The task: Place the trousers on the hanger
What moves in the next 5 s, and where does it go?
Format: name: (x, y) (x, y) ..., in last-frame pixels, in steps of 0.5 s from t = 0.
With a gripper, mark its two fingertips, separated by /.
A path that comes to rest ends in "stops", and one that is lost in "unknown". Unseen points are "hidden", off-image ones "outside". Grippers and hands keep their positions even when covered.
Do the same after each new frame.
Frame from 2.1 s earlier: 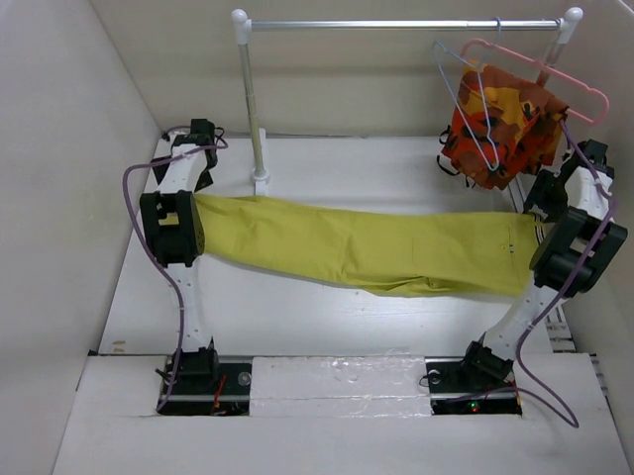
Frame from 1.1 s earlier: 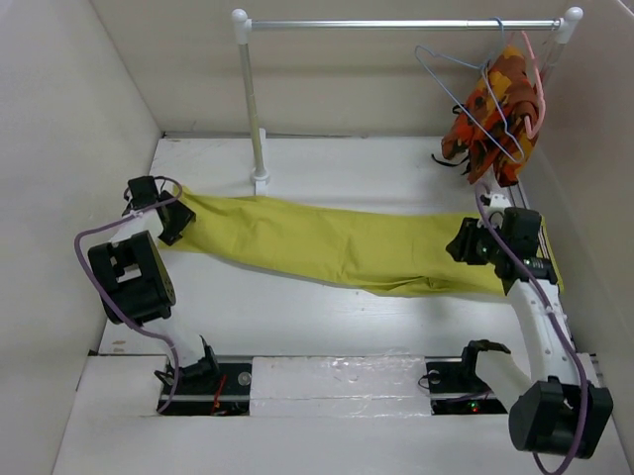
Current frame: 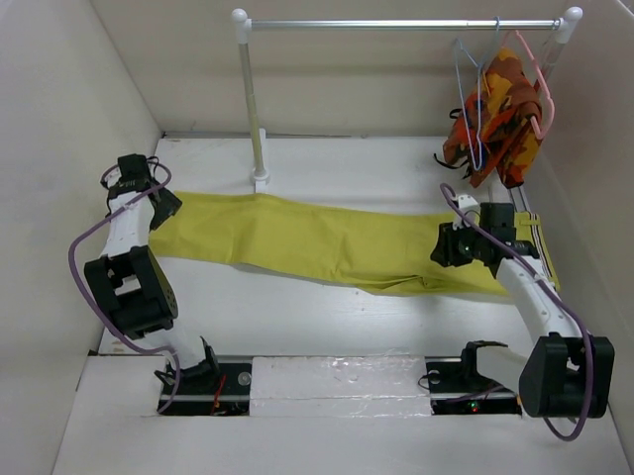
yellow trousers: (369, 246) (369, 246) (369, 246) (369, 246) (369, 246) (369, 246) (369, 246) (369, 246) (368, 251) (367, 267) (364, 267)
robot's left gripper: (146, 240)/(172, 214) (248, 212)/(251, 211) (237, 233)/(239, 231) (265, 220)/(268, 219) (260, 233)/(262, 232) (258, 234)/(261, 233) (255, 237)/(257, 236) (255, 237)/(257, 236) (251, 237)/(254, 236) (238, 243)/(241, 242) (238, 223)/(247, 219)
robot's right gripper: (431, 256)/(439, 254) (439, 255)/(439, 255) (430, 274)/(437, 272) (429, 286)/(435, 285) (433, 285)/(433, 285) (424, 285)/(433, 283) (425, 279)/(433, 278) (423, 281)/(432, 280) (434, 287)/(434, 287) (418, 331)/(427, 328) (433, 287)/(433, 287)

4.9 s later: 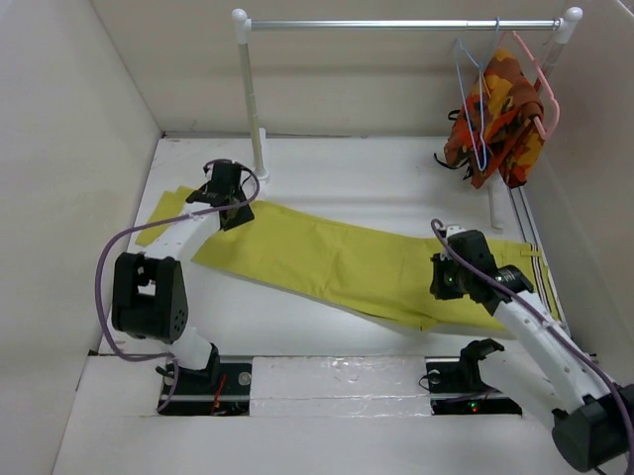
yellow trousers: (367, 268) (349, 259) (339, 253) (339, 253) (339, 253) (329, 253) (326, 252) (350, 253) (341, 257) (302, 269) (266, 282)
robot's left gripper: (237, 223)/(246, 219) (211, 251)/(218, 244) (242, 228)/(244, 226) (310, 232)/(313, 232) (303, 247)/(306, 247) (296, 247)/(298, 247) (318, 285)/(321, 285) (391, 310)/(394, 310) (304, 205)/(313, 202) (171, 171)/(180, 163) (158, 192)/(171, 181)
robot's right gripper: (432, 289)/(432, 289) (424, 269)/(424, 269) (459, 246)/(483, 250) (499, 270)/(523, 294) (509, 264)/(521, 283) (469, 235)/(470, 235) (429, 190)/(430, 190) (453, 154)/(454, 154) (419, 137)/(420, 136) (254, 175)/(255, 174) (245, 277)/(255, 262)

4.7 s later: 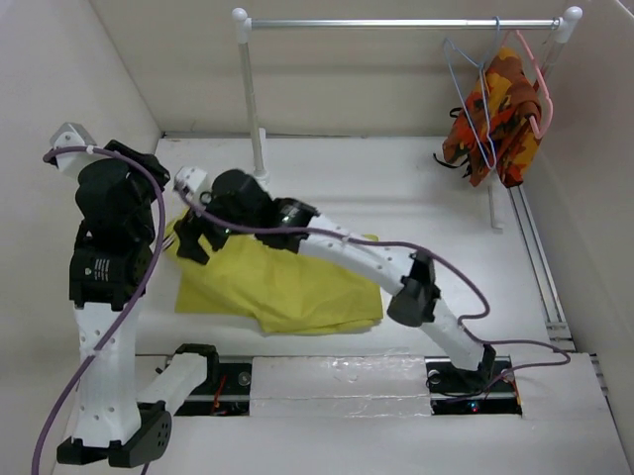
yellow trousers: (273, 281) (260, 283) stops
blue wire hanger: (477, 95) (477, 95) (477, 95) (477, 95) (477, 95) (475, 95) (462, 93) (457, 87) (434, 165) (417, 209) (405, 230)
robot's left gripper: (141, 166)/(152, 156) (205, 236)/(217, 228) (226, 264)/(236, 256) (255, 223)/(258, 222) (377, 263)/(381, 263) (364, 284)/(372, 286) (357, 282)/(368, 284) (375, 216)/(400, 217) (396, 193)/(423, 192) (397, 188)/(424, 187) (400, 205)/(404, 205)
robot's right gripper: (181, 249)/(197, 224) (325, 241)/(325, 240) (370, 309)/(380, 303) (386, 280)/(386, 280) (490, 100)/(527, 89) (485, 130)/(498, 127) (475, 128)/(475, 128) (474, 132)/(474, 132) (439, 211)/(439, 211) (424, 244)/(424, 244) (411, 261)/(426, 253)

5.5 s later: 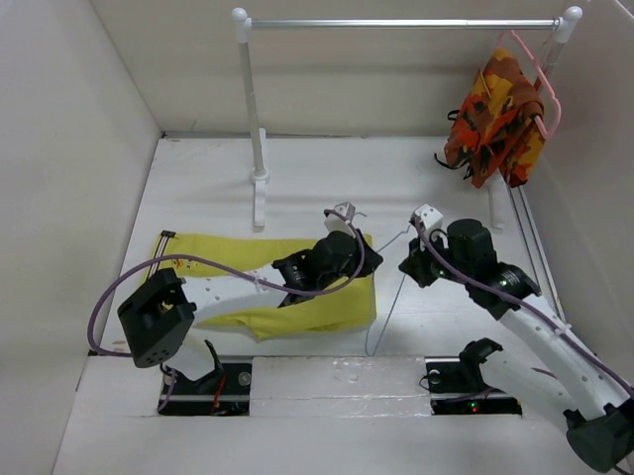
yellow trousers: (258, 284) (258, 284) (256, 285) (284, 284) (333, 279) (340, 277) (342, 275) (339, 264) (346, 239) (356, 247) (350, 219)
blue wire hanger: (383, 279) (384, 291) (374, 289) (358, 286) (342, 287) (335, 287) (332, 282) (334, 257) (344, 212) (347, 209) (349, 196)
robot's left gripper: (380, 257)/(382, 256) (368, 271)/(370, 270) (352, 269)/(355, 268) (339, 268)/(342, 267) (318, 273)/(321, 273) (319, 266)/(322, 266) (323, 258)/(327, 258) (332, 222)/(336, 223) (349, 178)/(353, 178) (352, 177)/(356, 177) (355, 167)/(359, 168)
robot's right gripper: (399, 266)/(399, 266) (373, 279)/(381, 273) (352, 288)/(362, 283) (383, 270)/(383, 270) (438, 267)/(438, 267) (439, 263)/(439, 263) (440, 270)/(440, 270) (437, 246)/(457, 241) (368, 221)/(380, 204) (329, 222)/(334, 217) (336, 212)/(337, 211)

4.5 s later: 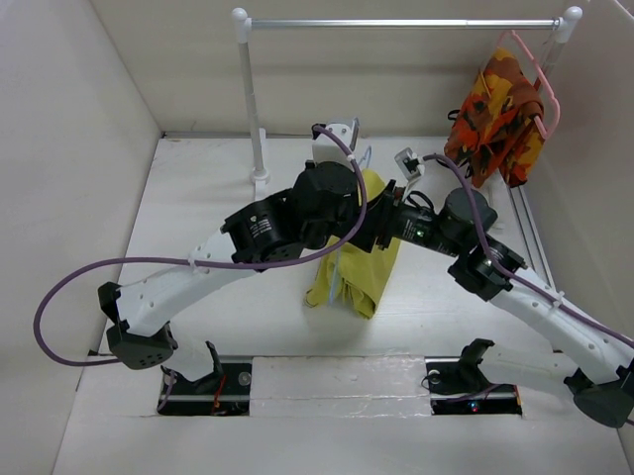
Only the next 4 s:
yellow trousers: (357, 249) (348, 218) (369, 218) (375, 173) (401, 152) (418, 154) (420, 150) stops
blue wire hanger: (347, 210) (348, 197) (365, 178) (386, 122) (414, 91) (440, 100) stops
robot's left gripper: (352, 178)/(357, 178) (354, 168)/(358, 169) (337, 141)/(358, 141) (303, 173)/(322, 172) (310, 216)/(328, 215) (304, 223)/(332, 221) (286, 223)/(328, 219) (248, 200)/(291, 191) (257, 271)/(297, 269)
robot's right gripper: (329, 223)/(336, 215) (335, 214)/(335, 214) (351, 189)/(352, 189) (377, 130)/(378, 131) (410, 90)/(410, 90) (425, 98)/(433, 104) (453, 75)/(479, 80) (478, 121)/(516, 106) (438, 259)/(472, 241)

